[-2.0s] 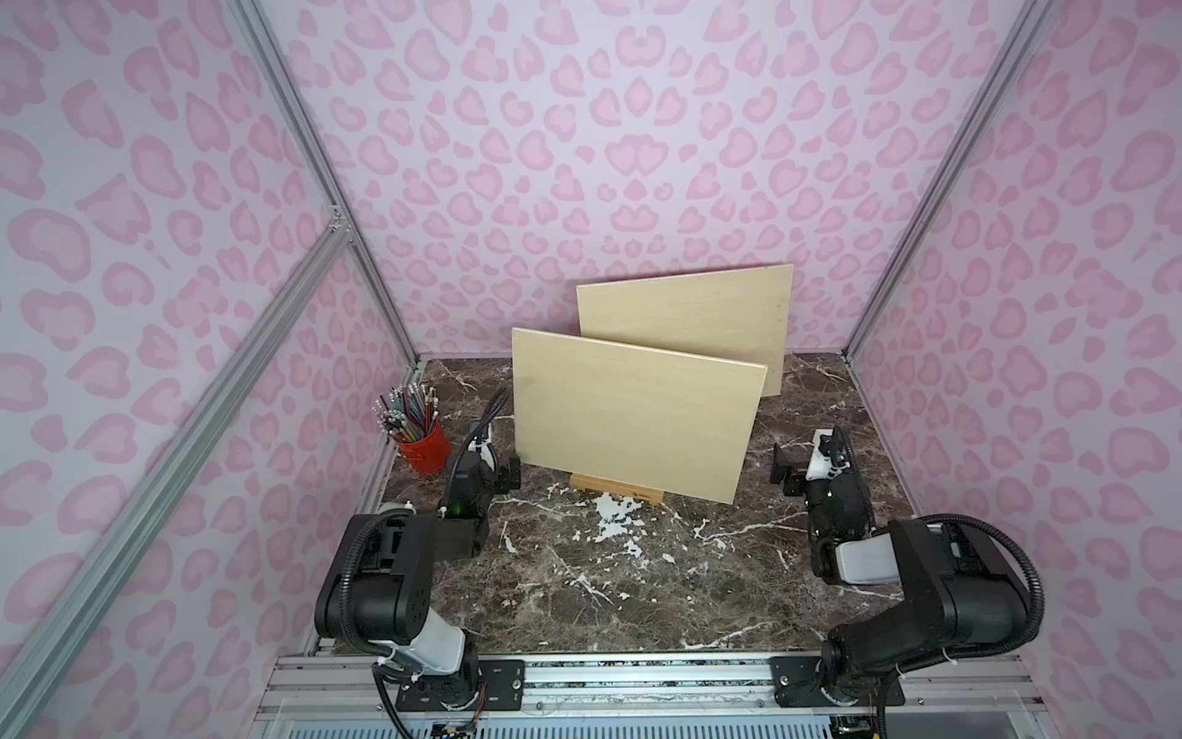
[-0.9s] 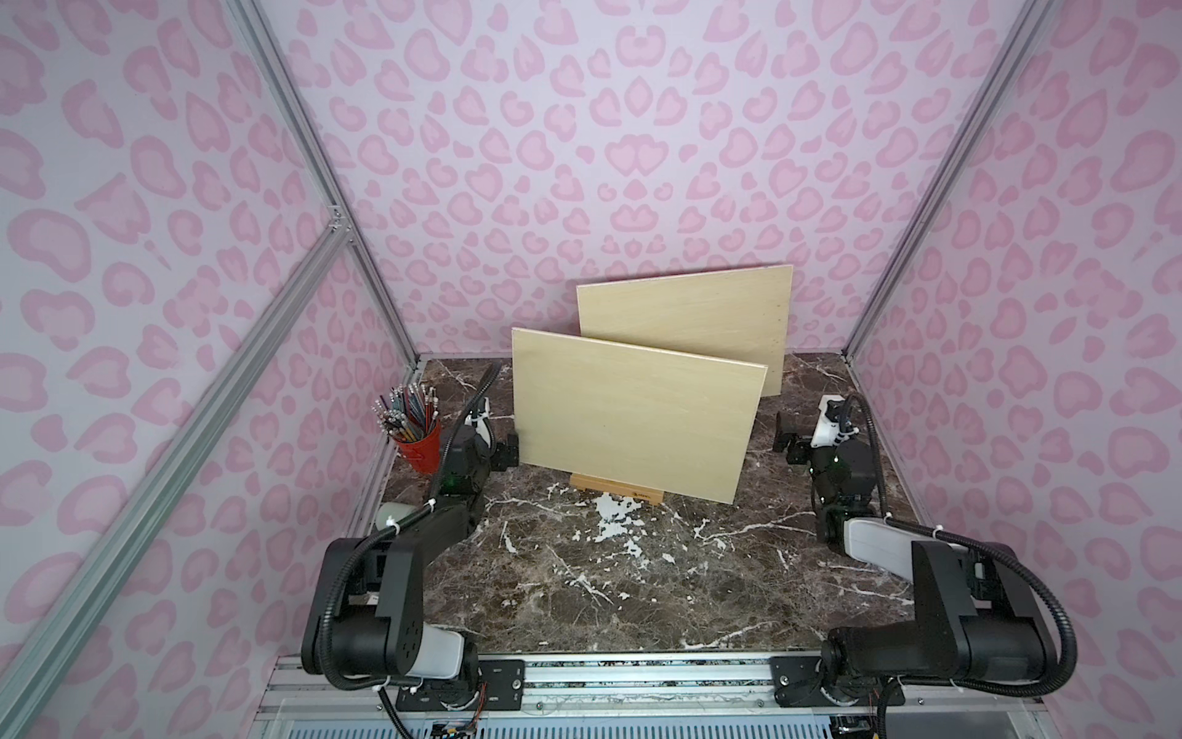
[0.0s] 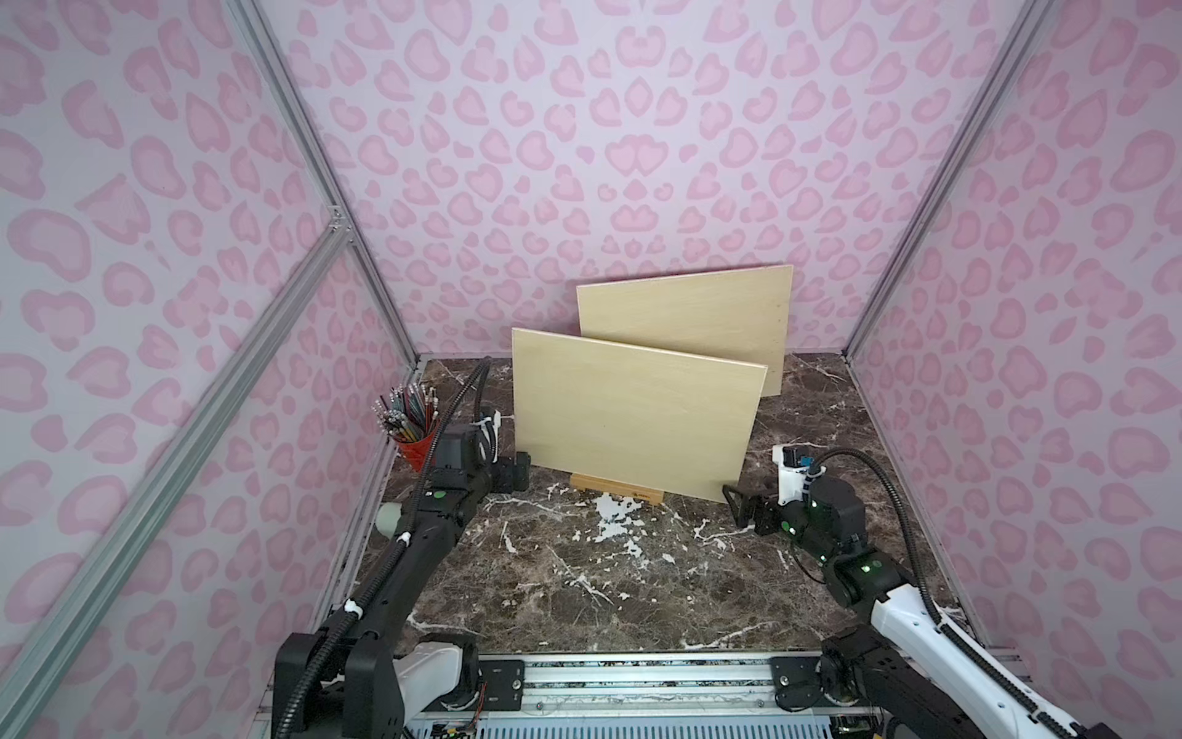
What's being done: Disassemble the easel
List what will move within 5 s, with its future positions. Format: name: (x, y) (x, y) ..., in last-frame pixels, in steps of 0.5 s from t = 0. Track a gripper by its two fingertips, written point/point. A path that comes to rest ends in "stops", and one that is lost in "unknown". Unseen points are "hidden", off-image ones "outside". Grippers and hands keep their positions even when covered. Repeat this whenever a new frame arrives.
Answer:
robot's left gripper: (485, 457)/(528, 459) (492, 455)/(536, 459) (493, 461)/(538, 464) (491, 464)/(536, 468) (478, 446)/(525, 451) (467, 407)/(503, 413) (495, 389)/(511, 395) (508, 395)/(518, 399) (514, 395)/(518, 398) stops
robot's right gripper: (725, 487)/(763, 481) (725, 469)/(765, 464) (733, 443)/(774, 440) (728, 425)/(767, 422) (725, 417)/(766, 412) (720, 465)/(754, 455) (698, 489)/(727, 477) (693, 486)/(719, 477) (694, 482)/(719, 480) (693, 472)/(717, 478) (687, 454)/(706, 464)

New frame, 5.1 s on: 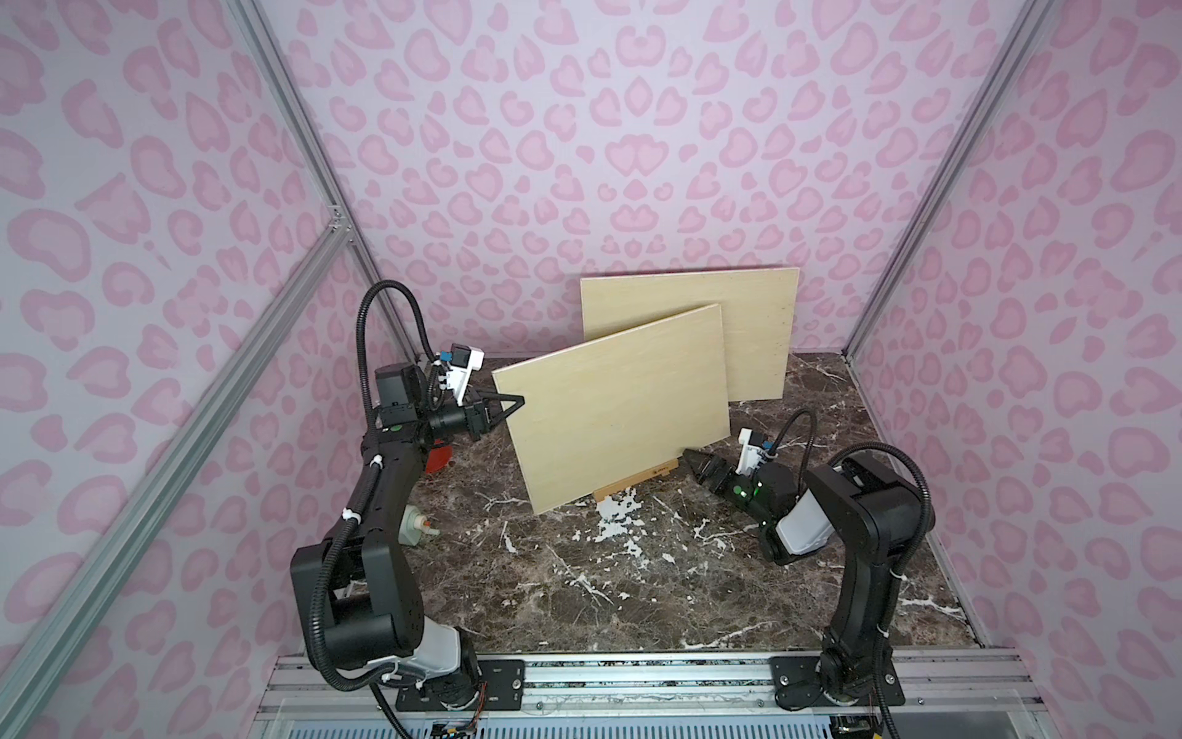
plain plywood board: (619, 406) (619, 405) (619, 403) (619, 400) (618, 393) (615, 392) (615, 392) (613, 387) (611, 382) (634, 379) (669, 407)
robot's left gripper: (521, 399)/(522, 401) (522, 401)/(523, 402) (522, 402)/(524, 403) (522, 401)/(524, 403) (525, 403)/(527, 405) (526, 404)/(528, 405) (527, 406)/(529, 407) (527, 406)/(529, 408) (526, 406)/(528, 407) (535, 407)/(538, 409) (565, 440)/(567, 442)
robot's right gripper: (686, 452)/(704, 462) (681, 437)/(694, 448) (679, 435)/(689, 445) (676, 425)/(686, 434) (677, 417)/(686, 425) (681, 407)/(689, 414) (680, 419)/(689, 430) (676, 400)/(683, 409) (673, 387)/(678, 396) (688, 381)/(693, 388) (721, 427)/(728, 435)

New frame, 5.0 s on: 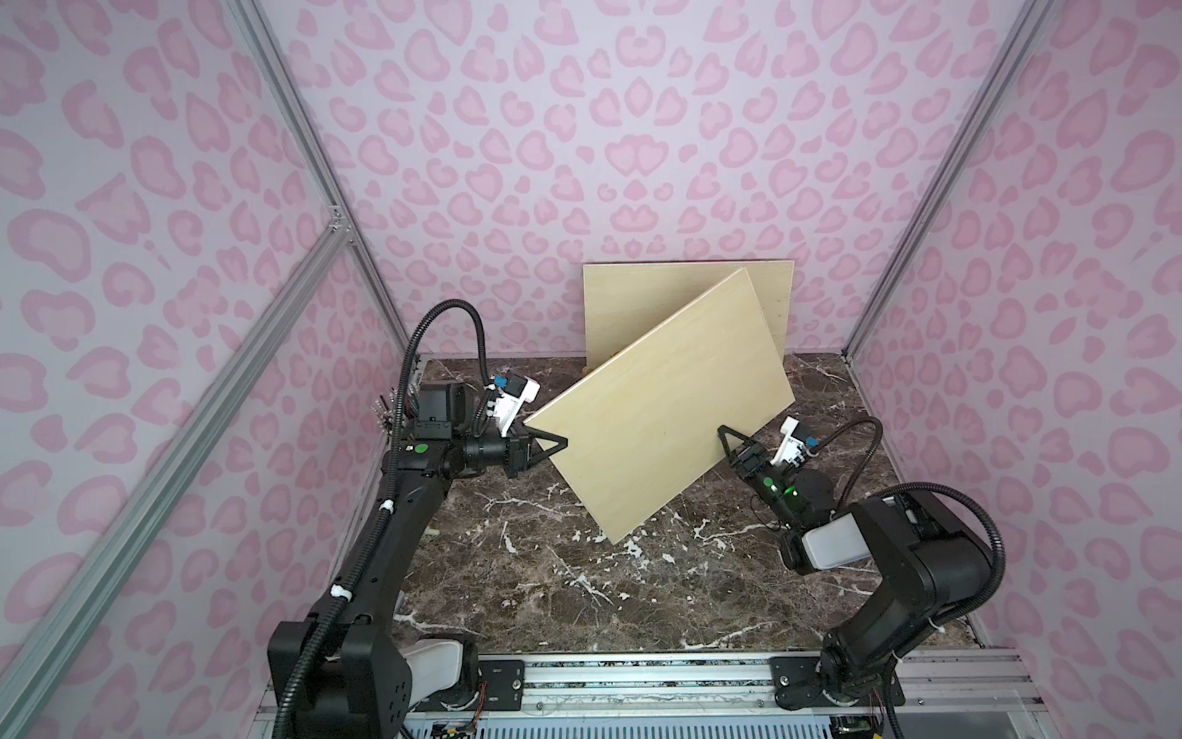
plain plywood board: (669, 406) (678, 445) (679, 455) (677, 459) (669, 471) (670, 471) (671, 475) (674, 495) (682, 520) (695, 530) (706, 528)
robot's left gripper: (565, 440)/(567, 442) (579, 470)/(580, 472) (579, 473)/(581, 475) (577, 474)/(579, 476) (577, 474)/(579, 476) (579, 471)/(580, 472) (579, 471)/(581, 473) (578, 481)/(580, 482) (586, 490)/(589, 490) (595, 498)/(600, 498) (600, 494)/(606, 494)
robot's right gripper: (721, 427)/(728, 435) (724, 483)/(733, 491) (717, 489)/(727, 498) (715, 497)/(730, 507) (735, 453)/(760, 463) (760, 407)/(785, 408) (738, 421)/(752, 416) (741, 454)/(759, 448) (753, 479)/(778, 482) (764, 484)/(795, 495) (772, 476)/(810, 491)

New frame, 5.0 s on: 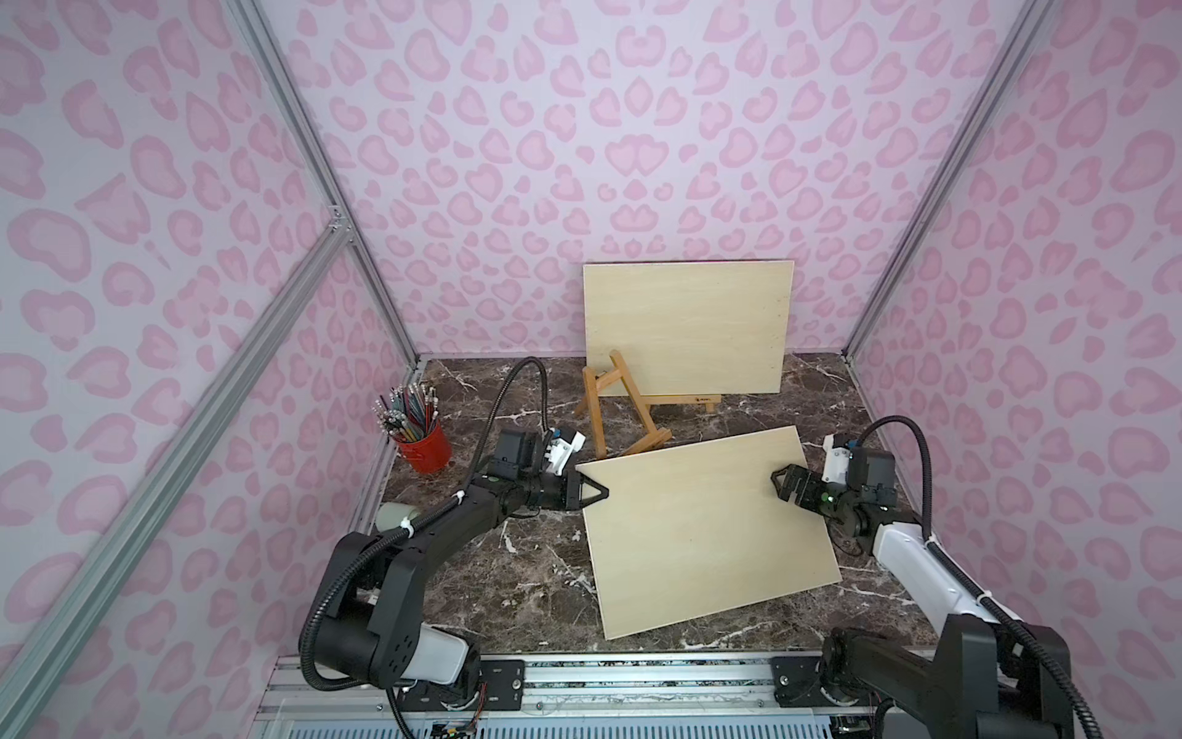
plain plywood board: (706, 528) (711, 519) (713, 519) (717, 521) (720, 523) (730, 535) (735, 535) (751, 536) (773, 547) (796, 557) (798, 558)
robot's left gripper: (600, 494)/(606, 494) (605, 490)/(612, 491) (607, 490)/(614, 491) (612, 494)/(619, 494) (614, 495)/(621, 494) (620, 502)/(628, 500) (624, 492)/(635, 490) (642, 481)/(655, 480) (667, 488)/(681, 487) (670, 503)/(677, 503) (666, 505)/(667, 505)
robot's right gripper: (772, 476)/(810, 491) (754, 431)/(795, 439) (733, 407)/(767, 407) (733, 415)/(764, 411) (734, 425)/(762, 419) (734, 440)/(762, 433) (745, 465)/(775, 459) (750, 461)/(788, 458) (744, 458)/(781, 457) (741, 462)/(777, 460) (741, 480)/(779, 482)

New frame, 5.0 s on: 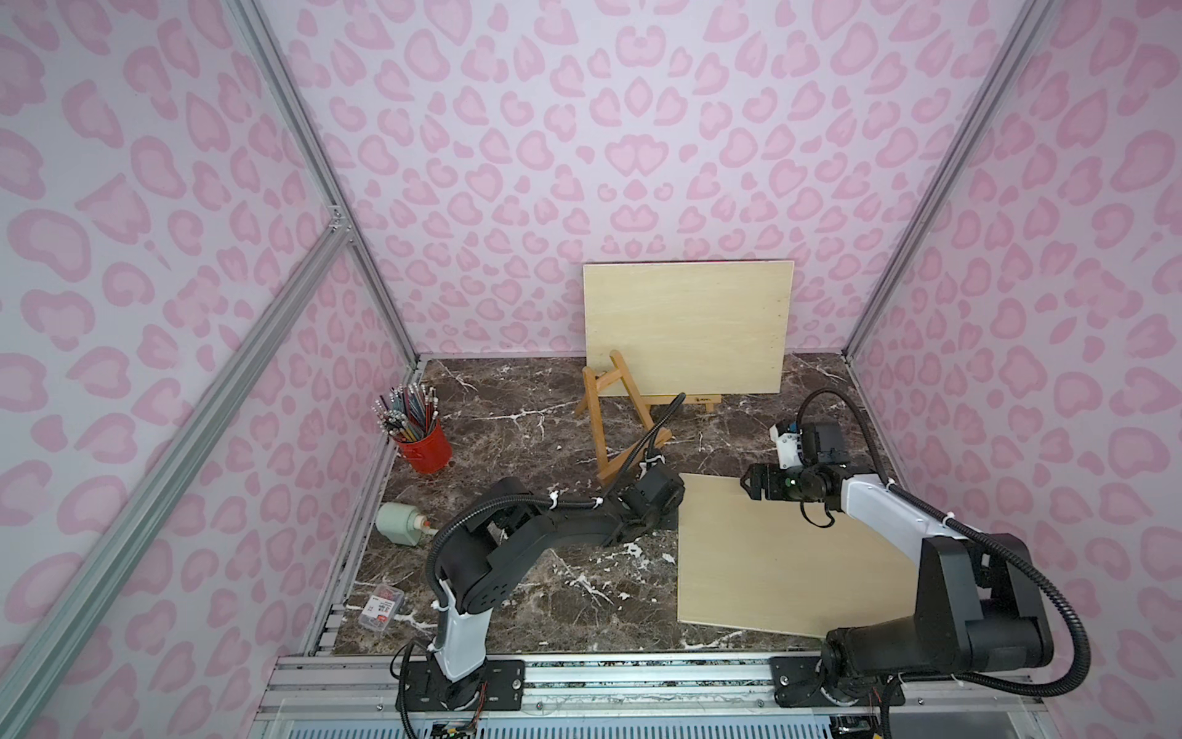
robot's left gripper: (665, 505)/(667, 505) (636, 503)/(654, 505) (611, 508)/(630, 510) (606, 509)/(626, 511) (602, 513)/(624, 515) (601, 513)/(624, 516) (601, 513)/(624, 516) (593, 507)/(618, 509) (576, 499)/(604, 501) (568, 498)/(597, 499) (561, 495)/(591, 496)
robot's right gripper: (741, 482)/(779, 484) (689, 489)/(725, 480) (665, 467)/(694, 457) (657, 484)/(686, 473) (653, 492)/(681, 479) (650, 499)/(679, 484) (647, 504)/(675, 489) (666, 480)/(698, 468) (635, 430)/(663, 413) (630, 421)/(643, 412) (631, 415)/(636, 411)

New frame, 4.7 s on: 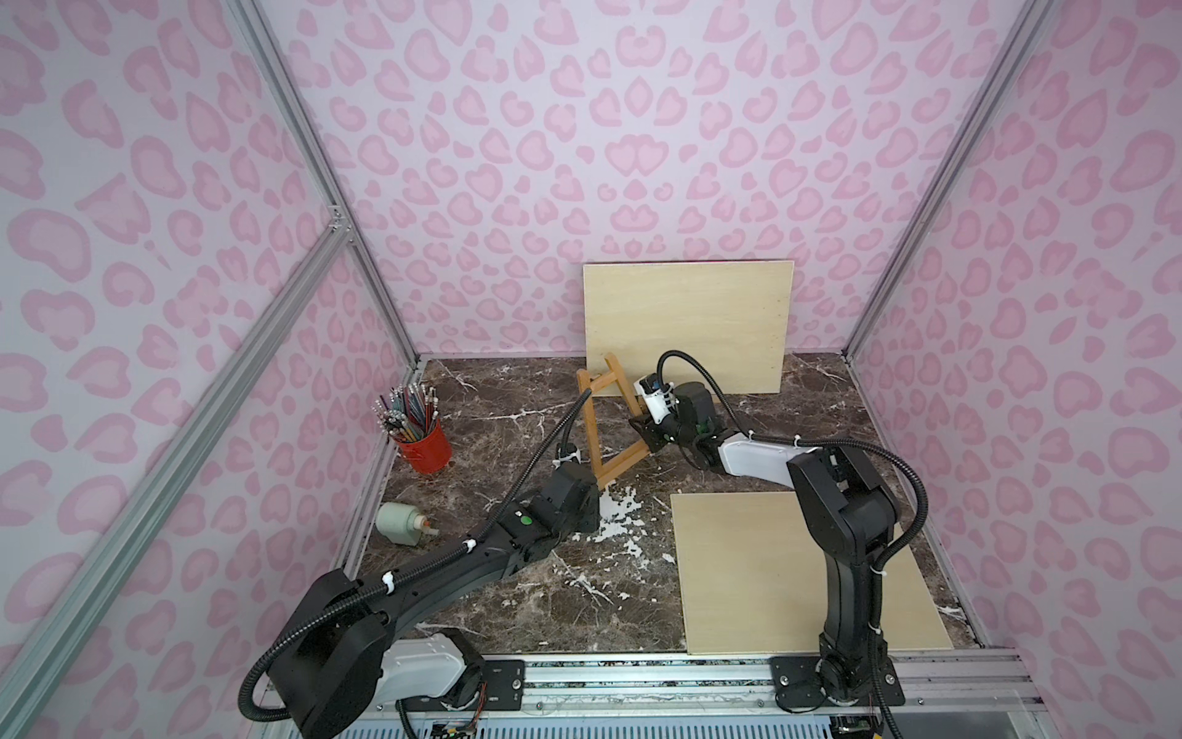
small wooden easel: (615, 419) (611, 418) (617, 445) (621, 465) (619, 464) (615, 464) (602, 505) (562, 539) (557, 543) stops
robot's left gripper: (567, 497)/(596, 498) (550, 491)/(581, 489) (522, 465)/(554, 460) (547, 442)/(571, 441) (566, 449)/(585, 449) (589, 460)/(606, 461) (510, 468)/(540, 464) (486, 473)/(520, 467) (484, 487)/(520, 479) (503, 502)/(539, 493) (546, 507)/(582, 501)
robot's right gripper: (629, 421)/(639, 414) (632, 411)/(636, 408) (639, 429)/(644, 424) (641, 458)/(644, 453) (638, 457)/(642, 452) (628, 455)/(632, 451) (617, 503)/(621, 499) (582, 532)/(588, 530) (579, 535)/(585, 533) (579, 536)/(593, 532) (607, 520)/(628, 516)

